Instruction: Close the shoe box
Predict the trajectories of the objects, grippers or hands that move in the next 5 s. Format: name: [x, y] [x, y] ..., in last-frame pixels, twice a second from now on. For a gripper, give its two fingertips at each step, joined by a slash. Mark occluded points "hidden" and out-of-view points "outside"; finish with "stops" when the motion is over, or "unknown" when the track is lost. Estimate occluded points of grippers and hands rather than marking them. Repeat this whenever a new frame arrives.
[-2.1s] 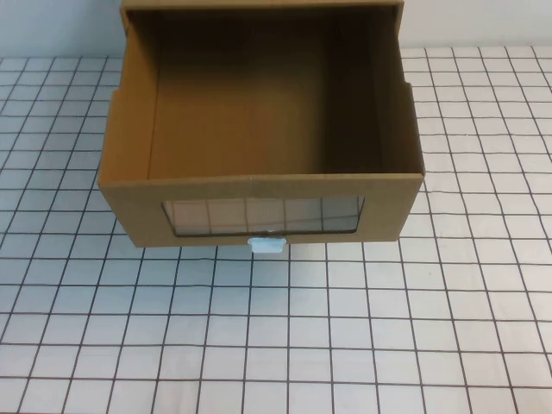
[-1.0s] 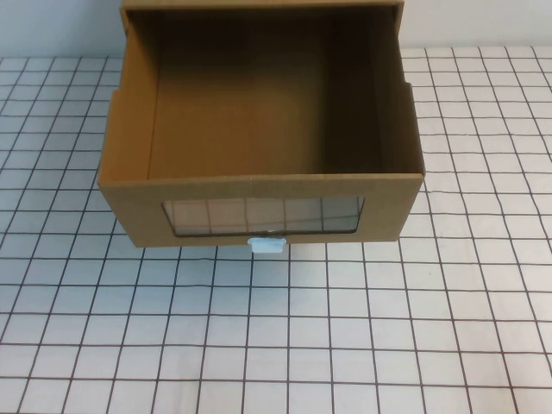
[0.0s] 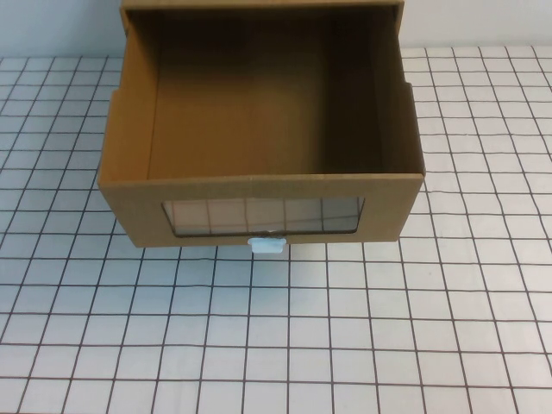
left gripper: outside outside outside outside outside outside [50, 16]/[53, 38] outside outside [218, 0]/[221, 2] [221, 0]/[225, 3]
right gripper: outside outside outside outside outside outside outside outside [493, 149]/[497, 168] [394, 190]/[398, 209] [261, 249]/[267, 264]

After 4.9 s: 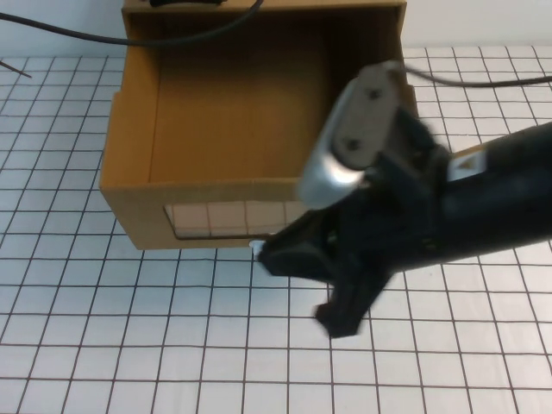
brown cardboard shoe box drawer: [263, 131] [263, 132] [267, 124] [267, 102] [269, 83] [269, 75] [263, 72] [265, 65] stops
left gripper: [221, 0]/[224, 3] [223, 0]/[226, 3] [226, 0]/[228, 6] [231, 2]/[231, 13] [232, 1]/[232, 13] [234, 0]/[234, 8] outside outside outside outside outside
right gripper: [260, 252]/[267, 267] [261, 240]/[267, 248] [286, 200]/[293, 205] [290, 127]/[297, 131] [286, 82]/[293, 86] [286, 71]/[293, 74] [288, 17]/[295, 21] outside outside outside outside

